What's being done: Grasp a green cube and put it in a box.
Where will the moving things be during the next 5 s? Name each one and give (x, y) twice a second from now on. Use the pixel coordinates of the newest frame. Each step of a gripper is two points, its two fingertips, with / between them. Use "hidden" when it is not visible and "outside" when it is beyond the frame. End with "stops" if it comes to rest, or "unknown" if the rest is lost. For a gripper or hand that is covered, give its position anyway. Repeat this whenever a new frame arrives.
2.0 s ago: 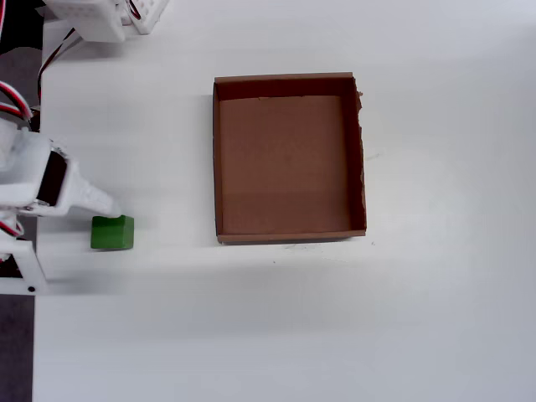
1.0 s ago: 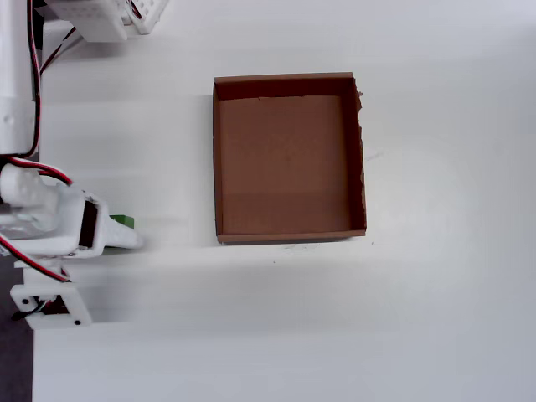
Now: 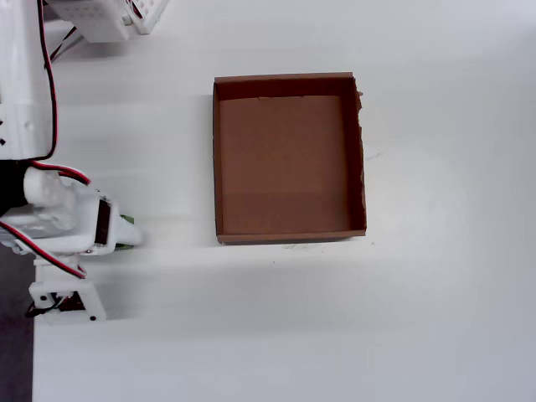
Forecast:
green cube: (112, 232) (111, 233) (111, 233) (107, 234) (146, 230) hidden hidden hidden hidden (277, 179) (277, 179)
white robot gripper: (141, 238)/(95, 237) (134, 234)/(96, 236) (134, 234)/(96, 236) (131, 236)/(92, 237) (170, 228)/(130, 233) (239, 192)/(202, 202) (287, 169)/(250, 180) (269, 177)/(228, 184) (238, 192)/(190, 193) (206, 206)/(152, 203) (143, 160)/(92, 156)

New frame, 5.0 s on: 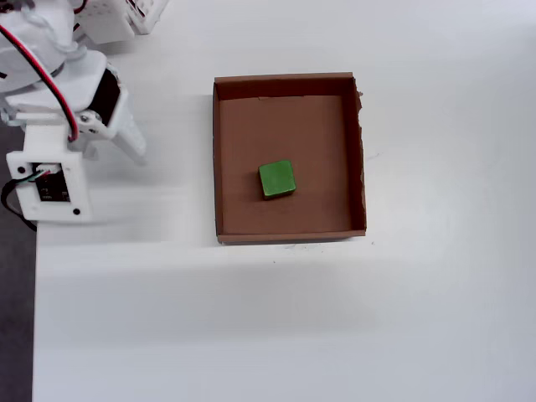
white robot gripper: (143, 160)/(92, 156) (142, 112)/(99, 115) (145, 108)/(105, 109) stops

